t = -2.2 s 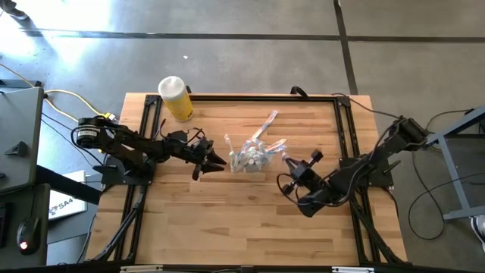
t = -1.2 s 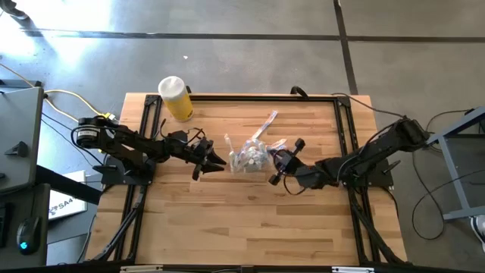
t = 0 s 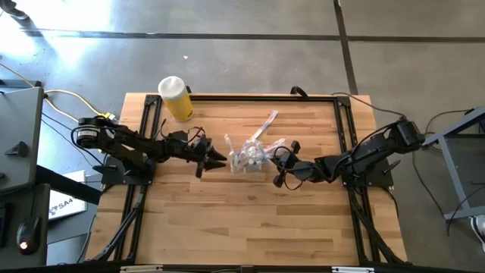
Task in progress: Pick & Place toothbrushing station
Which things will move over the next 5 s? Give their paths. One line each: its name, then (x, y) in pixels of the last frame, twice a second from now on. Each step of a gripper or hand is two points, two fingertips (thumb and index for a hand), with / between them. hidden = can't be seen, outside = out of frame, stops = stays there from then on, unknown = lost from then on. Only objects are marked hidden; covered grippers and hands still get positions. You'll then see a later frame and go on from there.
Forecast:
robot's left gripper: (227, 161)/(226, 166) (228, 157)/(227, 162) (239, 150)/(239, 156) (256, 89)/(260, 97) (279, 99)/(282, 104) (277, 114)/(280, 119) (271, 115)/(275, 120) (271, 121)/(274, 126) (268, 120)/(272, 125) (261, 119)/(264, 123) (262, 116)/(265, 121)
robot's right gripper: (268, 157)/(268, 157) (267, 165)/(270, 159) (284, 168)/(290, 157) (304, 177)/(309, 166) stops

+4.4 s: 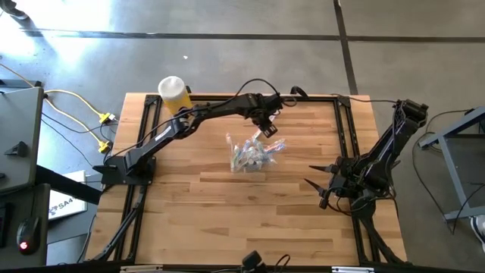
hand on the right: outside outside outside outside outside (319, 257)/(314, 244) (302, 258)/(296, 244) (301, 261)/(297, 249) (300, 265)/(298, 253) (298, 262)/(293, 248) (301, 265)/(297, 254)
robot's left gripper: (261, 120)/(264, 124) (260, 119)/(263, 124) (255, 108)/(258, 113) (233, 115)/(236, 121) (234, 134)/(236, 141) (231, 148)/(233, 155) stops
robot's right gripper: (305, 178)/(309, 167) (305, 179)/(309, 167) (301, 163)/(306, 151) (297, 107)/(303, 97) (278, 108)/(282, 100) (282, 114)/(283, 105) (274, 117)/(273, 108) (276, 125)/(273, 117) (279, 130)/(278, 121) (277, 128)/(274, 120) (280, 126)/(280, 124)

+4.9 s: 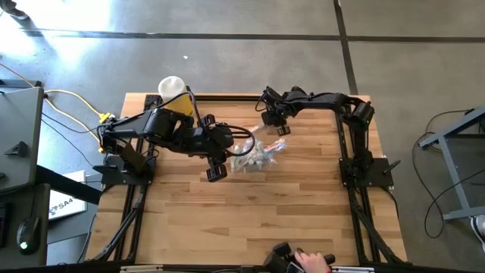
wrapped toothbrush with blue and white packaging: (266, 125) (271, 125) (274, 130) (278, 136) (276, 153) (271, 174) stops
robot's left gripper: (230, 147)/(232, 154) (230, 147)/(232, 155) (230, 148)/(232, 156) (247, 155)/(247, 163) (263, 166)/(260, 171) (271, 168)/(267, 171) (271, 168)/(267, 170) (268, 176)/(263, 179) (270, 172)/(266, 175) (271, 166)/(267, 169) (267, 169)/(266, 169)
robot's right gripper: (279, 128)/(278, 124) (286, 122)/(286, 122) (299, 109)/(299, 109) (307, 126)/(307, 125) (287, 167)/(287, 167) (277, 179)/(277, 179) stops

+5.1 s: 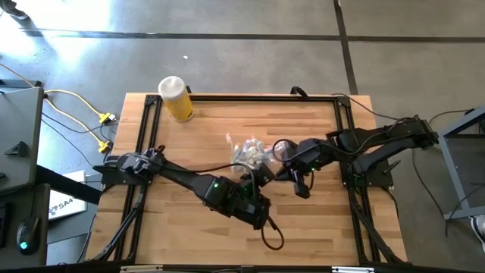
wrapped toothbrush with blue and white packaging: (269, 174) (258, 168) (251, 176) (237, 178) (231, 185) (233, 180) (236, 172) (239, 163) stops
robot's left gripper: (266, 169)/(266, 170) (248, 163)/(248, 164) (239, 175)/(239, 175) (224, 175)/(224, 176) (234, 189)/(234, 190) (232, 172)/(232, 172) (238, 163)/(238, 164) (245, 166)/(244, 166) (245, 162)/(244, 163) (245, 166)/(245, 166) (242, 167)/(242, 169)
robot's right gripper: (274, 179)/(274, 178) (276, 174)/(274, 160) (295, 178)/(290, 164) (300, 190)/(295, 176) (297, 201)/(292, 186) (284, 198)/(280, 182) stops

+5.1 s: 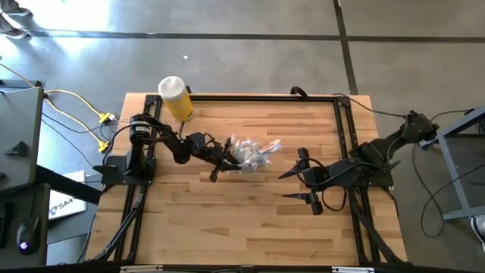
robot's left gripper: (242, 167)/(241, 170) (242, 167)/(241, 170) (242, 168)/(241, 170) (243, 165)/(239, 173) (234, 162)/(230, 170) (215, 151)/(214, 160) (202, 152)/(202, 153) (200, 154)/(200, 154) (195, 156)/(195, 156) (195, 162)/(195, 162) (196, 166)/(196, 166)
robot's right gripper: (282, 195)/(279, 179) (282, 195)/(279, 179) (276, 195)/(273, 180) (275, 196)/(273, 180) (274, 194)/(272, 178) (295, 168)/(297, 154) (309, 174)/(312, 162) (293, 187)/(292, 183) (301, 167)/(301, 167) stops

